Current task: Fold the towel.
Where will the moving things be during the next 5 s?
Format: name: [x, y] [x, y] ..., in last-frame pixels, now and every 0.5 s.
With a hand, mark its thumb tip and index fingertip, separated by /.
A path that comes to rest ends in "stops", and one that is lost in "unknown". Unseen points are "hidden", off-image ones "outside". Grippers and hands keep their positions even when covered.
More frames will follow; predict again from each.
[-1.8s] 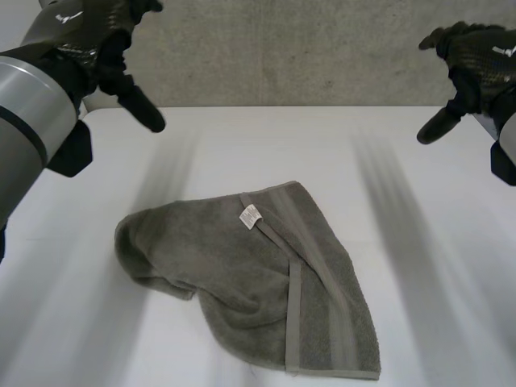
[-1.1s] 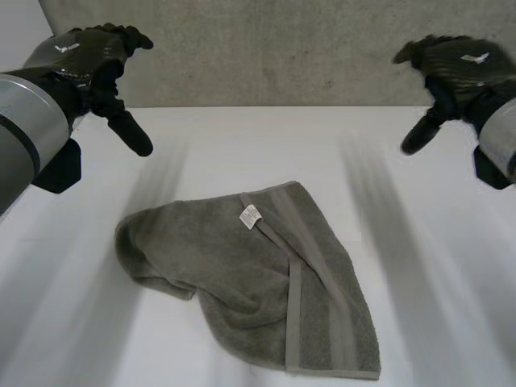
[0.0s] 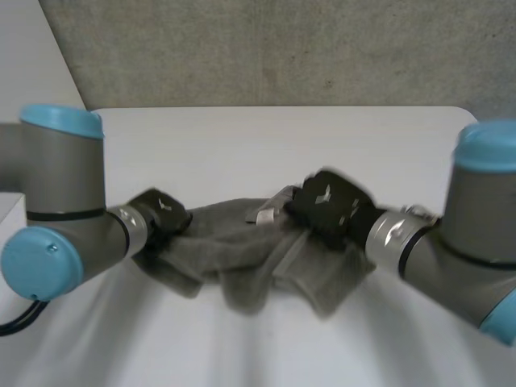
gray towel: [255, 246] [275, 257] [293, 264] [295, 262] [305, 255] [312, 186] [293, 114] [286, 213] [299, 216] [301, 227] [294, 248]
left robot hand: [170, 243]/[189, 219] [188, 239]/[207, 209] [197, 225]/[214, 179] [197, 230]/[214, 152] [229, 273]/[244, 219] [243, 248]/[250, 225] outside [180, 280]/[193, 247] [185, 278]/[186, 251] [180, 265]/[180, 247] [164, 249]/[173, 235]
right robot hand: [301, 225]/[285, 209] [334, 229]/[318, 209] [362, 229]/[338, 198] [343, 226]/[309, 186] [327, 196]/[312, 176] [356, 138]/[345, 111] outside [457, 222]/[442, 201] outside outside [425, 245]/[397, 192]

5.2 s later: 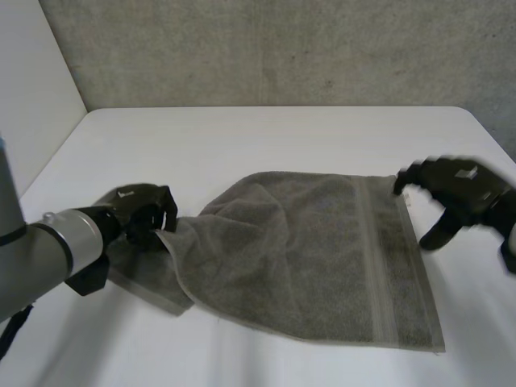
gray towel: [291, 257] [293, 256] [292, 256] [286, 248] [280, 239] [274, 230] [272, 230] [271, 227] [277, 55] [263, 163] [276, 185]
left robot hand: [157, 243]/[170, 230] [156, 225]/[166, 210] [151, 228]/[159, 213] [158, 231]/[159, 214] [156, 235]/[161, 216] [172, 260]/[171, 223] [145, 283]/[167, 230] [131, 243]/[138, 227] outside [125, 244]/[135, 226] [82, 165]/[92, 128]
right robot hand: [425, 245]/[397, 192] [395, 365]/[351, 301] [417, 350]/[373, 290] [411, 314]/[385, 277] [419, 277]/[397, 249] [443, 234]/[430, 212] [443, 234]/[430, 213] [449, 222]/[436, 201] outside [412, 223]/[395, 202] [495, 132]/[484, 107]

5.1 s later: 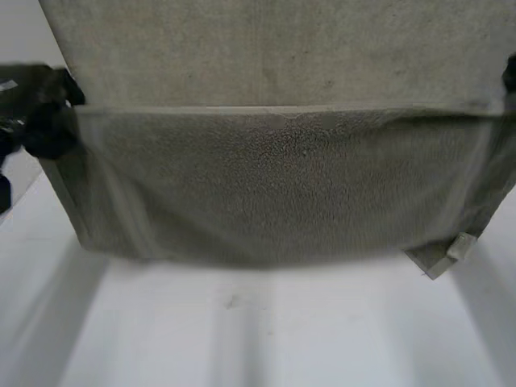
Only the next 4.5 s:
gray towel: [280, 182] [294, 77] [270, 117] [283, 193] [289, 219] [289, 213] [312, 214] [351, 219] [355, 214] [307, 220]
left robot hand: [71, 145]/[81, 103] outside [142, 146]/[152, 130] [117, 213]/[128, 198] [121, 237]/[131, 206] [146, 232]/[154, 175] [160, 225]/[167, 153] [167, 216]/[172, 136] [172, 156]/[173, 60] [178, 155]/[177, 58]
right robot hand: [514, 109]/[506, 83] outside [409, 146]/[393, 127] [460, 213]/[438, 193] [468, 232]/[444, 202] [447, 219]/[425, 172] outside outside [402, 139]/[385, 115] [311, 227]/[289, 197]

